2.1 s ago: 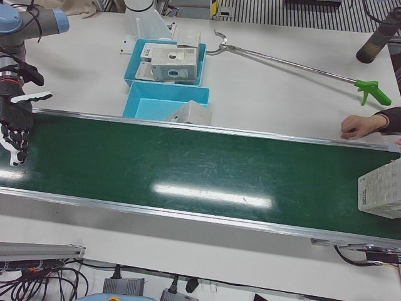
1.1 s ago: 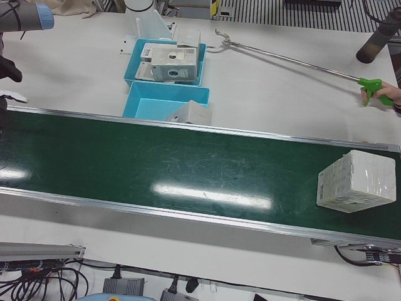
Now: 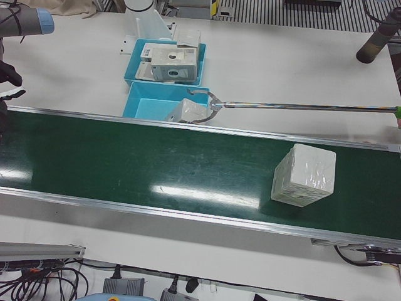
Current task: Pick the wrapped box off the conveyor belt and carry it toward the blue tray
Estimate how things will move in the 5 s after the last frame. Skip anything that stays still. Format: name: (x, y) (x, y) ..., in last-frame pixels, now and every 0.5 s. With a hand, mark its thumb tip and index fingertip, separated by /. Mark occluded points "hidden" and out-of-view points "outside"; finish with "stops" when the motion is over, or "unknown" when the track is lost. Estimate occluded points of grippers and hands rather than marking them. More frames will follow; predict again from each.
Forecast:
large plastic-wrapped white box: (304, 175) (282, 172) (260, 170) (239, 167) (219, 165) (198, 163) (178, 161) (155, 158) (129, 155) (111, 153) (93, 151)
reacher tool with green handle: (308, 108) (311, 77) (315, 47) (311, 32) (298, 34) (301, 45) (310, 61) (320, 72) (328, 75) (323, 79) (329, 84)
blue plastic tray: (165, 64) (165, 64) (165, 64) (165, 64) (165, 64) (165, 64) (165, 64) (165, 64) (167, 64) (175, 67) (199, 72)
small wrapped white box: (187, 115) (193, 74) (199, 32) (198, 18) (191, 37) (194, 49) (201, 58) (210, 69) (220, 80) (225, 81) (248, 86)
white and blue camera box: (174, 64) (174, 64) (174, 64) (175, 65) (178, 66) (177, 67) (176, 67) (176, 67) (181, 67) (189, 68) (214, 72)
small wrapped white carton: (189, 46) (189, 46) (189, 46) (189, 46) (189, 46) (189, 46) (189, 46) (189, 46) (190, 48) (199, 49) (225, 54)
white box with printed text: (158, 53) (158, 53) (158, 53) (158, 53) (158, 53) (157, 53) (156, 53) (155, 53) (156, 53) (164, 54) (190, 57)
white camera box: (154, 72) (154, 72) (154, 72) (154, 72) (154, 72) (152, 72) (149, 72) (148, 72) (149, 72) (157, 73) (182, 75)
five-fingered robot hand: (25, 92)/(0, 157) (25, 91)/(0, 157) (24, 91)/(0, 157) (24, 90)/(0, 157) (23, 90)/(0, 157) (23, 90)/(0, 157) (23, 90)/(0, 157) (23, 90)/(0, 157) (22, 91)/(0, 158) (23, 97)/(0, 161) (23, 101)/(0, 164)
human hand: (400, 116)/(399, 127) outside outside outside (396, 69)/(392, 84) (397, 77)/(394, 90) (400, 87)/(398, 100) (400, 94)/(400, 105) outside outside outside

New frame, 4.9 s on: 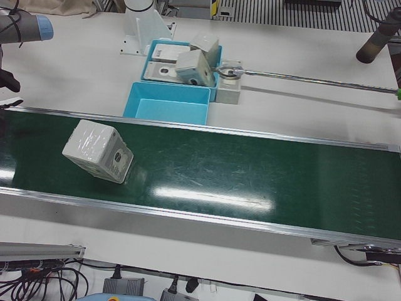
large plastic-wrapped white box: (98, 151) (79, 149) (60, 147) (43, 145) (27, 143) (17, 135) (14, 122) (11, 109) (31, 82) (67, 46) (102, 55)
reacher tool with green handle: (320, 82) (360, 93) (396, 102) (364, 82) (331, 61) (316, 51) (317, 51) (318, 51) (324, 49) (334, 44) (317, 54)
blue plastic tray: (181, 69) (256, 82) (327, 95) (328, 95) (328, 95) (321, 89) (308, 77) (294, 66) (284, 63) (276, 66) (249, 68)
small wrapped white box: (229, 82) (308, 98) (382, 113) hidden hidden hidden hidden hidden hidden hidden hidden
white and blue camera box: (195, 68) (273, 85) (347, 101) (348, 102) (350, 102) (355, 103) (364, 104) (372, 105) stops
small wrapped white carton: (205, 50) (289, 68) (370, 86) (370, 86) (370, 85) (370, 92) (370, 105) (370, 119) (370, 124) stops
white box with printed text: (170, 55) (250, 65) (326, 74) (326, 74) (326, 74) (326, 80) (326, 93) (326, 106) (326, 111) stops
white camera box: (164, 73) (238, 81) (310, 89) (310, 89) (311, 89) (317, 98) (328, 114) (340, 131) (345, 138) stops
five-fingered robot hand: (23, 101)/(0, 164) (21, 100)/(0, 164) (19, 100)/(0, 164) (19, 102)/(0, 164) (19, 104)/(0, 163) (18, 102)/(2, 157) (16, 95)/(5, 146) (13, 88)/(9, 135) (29, 64)/(33, 110) (58, 30)/(71, 75) (89, 38)/(103, 75)
human hand: outside outside (378, 114)/(384, 123) (384, 97)/(388, 107) (390, 80)/(392, 91) (389, 71)/(388, 77) (380, 68)/(376, 65) (372, 66)/(364, 54) (381, 67)/(374, 62) (400, 72)/(398, 83) (388, 73)/(388, 81)

